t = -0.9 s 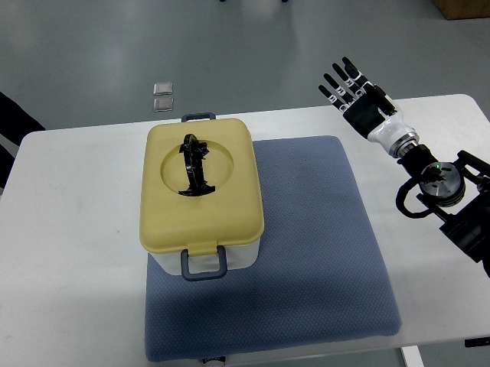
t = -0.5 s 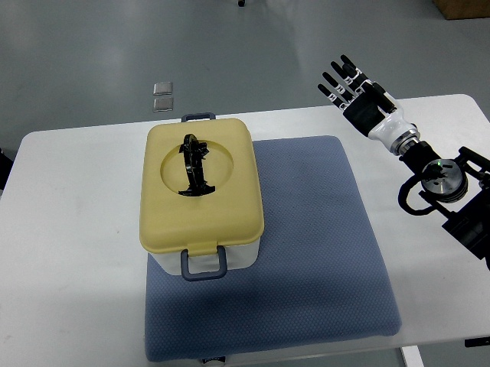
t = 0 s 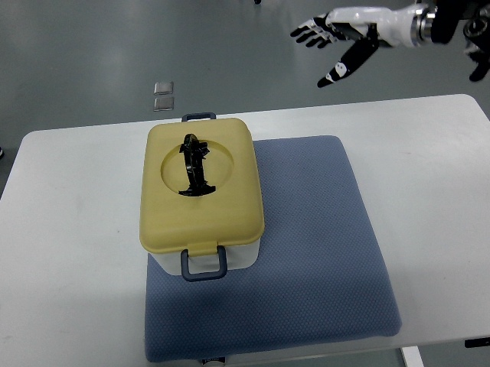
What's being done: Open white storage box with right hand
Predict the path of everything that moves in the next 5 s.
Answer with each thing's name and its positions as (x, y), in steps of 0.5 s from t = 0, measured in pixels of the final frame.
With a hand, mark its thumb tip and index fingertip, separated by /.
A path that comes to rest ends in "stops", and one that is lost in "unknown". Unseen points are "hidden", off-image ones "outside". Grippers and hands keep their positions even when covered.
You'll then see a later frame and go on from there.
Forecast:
yellow lid with black handle: (201, 186) (201, 186) (201, 186) (201, 186) (202, 186) (199, 180) (171, 149) (290, 77) (399, 129) (387, 176) (343, 195)
white and black robot hand: (320, 85)/(292, 34) (235, 102)/(166, 63) (229, 129)/(160, 95) (222, 156)/(155, 128) (214, 175)/(156, 156) (203, 154)/(174, 154) (193, 103)/(169, 104) (325, 32)/(303, 34) (424, 92)/(405, 94) (408, 147)/(391, 151) (345, 163)/(330, 166)

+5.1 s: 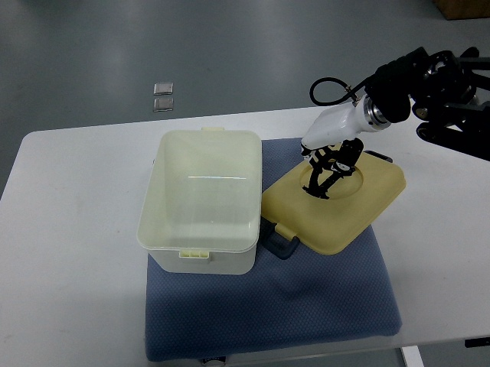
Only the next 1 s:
yellow lid with black handle: (334, 200) (325, 209) (325, 209)
white and black robot hand: (332, 166)/(317, 170) (331, 181)/(306, 182) (325, 115)/(284, 67)

